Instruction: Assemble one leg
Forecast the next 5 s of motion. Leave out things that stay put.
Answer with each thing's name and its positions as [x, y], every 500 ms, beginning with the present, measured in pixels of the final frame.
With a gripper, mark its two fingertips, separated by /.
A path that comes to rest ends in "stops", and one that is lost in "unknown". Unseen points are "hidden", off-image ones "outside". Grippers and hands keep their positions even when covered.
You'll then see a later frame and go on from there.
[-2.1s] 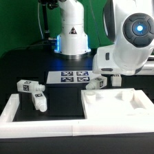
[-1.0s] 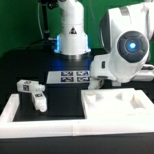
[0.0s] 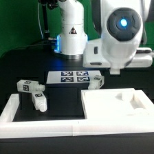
white table leg with tags: [114, 68] [109, 62] [104, 62] [100, 62] [110, 65] [114, 66] [114, 66] [119, 69] [125, 78] [136, 84] [142, 87]
gripper: [111, 69]/[120, 69] [104, 59]/[114, 58] [94, 59]/[102, 56] [91, 63]/[101, 59] [108, 62]/[120, 58] [111, 65]/[122, 62] [109, 59]/[121, 56] [112, 63]/[125, 60] [122, 70]/[134, 68] [129, 74]/[141, 72] [136, 76]/[148, 75]

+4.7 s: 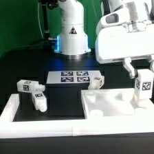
white table leg with tags: [143, 87] [142, 88] [142, 93] [144, 97] [143, 98] [143, 99] stops
gripper: [137, 76]/[149, 75] [137, 77]/[148, 76] [136, 81]/[148, 80] [138, 87]/[149, 86] [138, 91]/[149, 89] [134, 91]/[152, 89] [134, 87]/outside [133, 85]/outside [130, 88]/outside [135, 92]/outside [136, 97]/outside

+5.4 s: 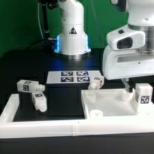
gripper: [133, 92]/outside [139, 91]/[151, 91] [140, 91]/[152, 93] [144, 92]/[153, 96] [133, 91]/outside [132, 93]/outside [135, 97]/outside [139, 96]/[151, 95] [136, 94]/[146, 97] [135, 93]/[147, 97] [129, 94]/outside

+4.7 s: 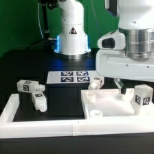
gripper: [127, 93]/[153, 97] [128, 96]/outside [132, 98]/outside [138, 96]/[150, 96] [139, 94]/[147, 98] [138, 92]/[149, 100] [136, 95]/outside [135, 98]/outside [140, 98]/[152, 97] [139, 96]/[151, 98] [141, 95]/[148, 100]

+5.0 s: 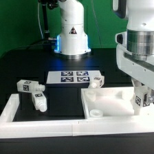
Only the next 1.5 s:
gripper: [141, 95]/[148, 100] [143, 95]/[146, 100] [144, 95]/[144, 101] [149, 84]/[152, 95]

